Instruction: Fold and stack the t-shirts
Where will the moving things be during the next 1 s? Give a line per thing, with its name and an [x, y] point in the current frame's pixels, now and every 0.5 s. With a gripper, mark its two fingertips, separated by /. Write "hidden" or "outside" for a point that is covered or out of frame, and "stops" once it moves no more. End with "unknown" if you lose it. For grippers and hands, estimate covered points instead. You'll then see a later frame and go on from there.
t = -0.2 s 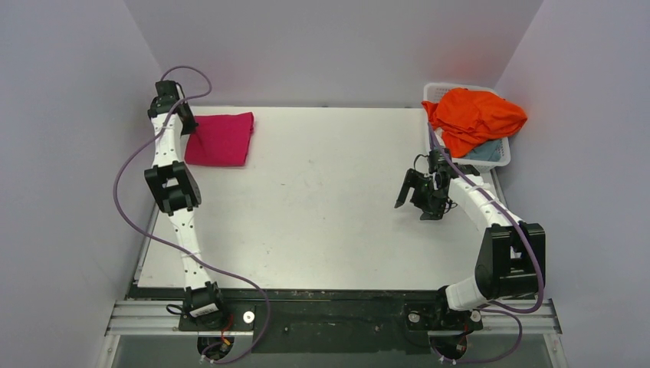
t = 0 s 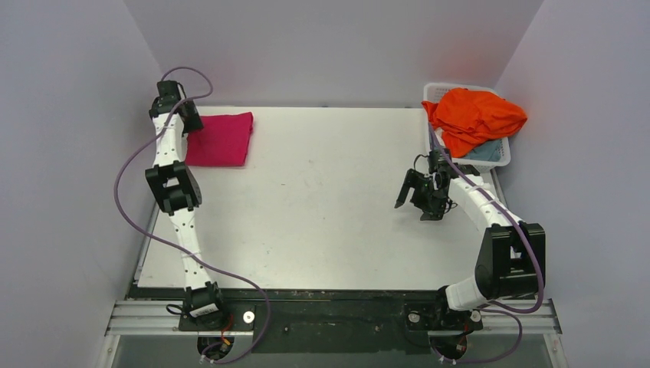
robot's left gripper: [183, 135]/[200, 129] [163, 84]/[192, 76] [229, 197]/[252, 187]
robot's right gripper: [396, 207]/[418, 214] [400, 198]/[426, 206] [414, 208]/[441, 218]

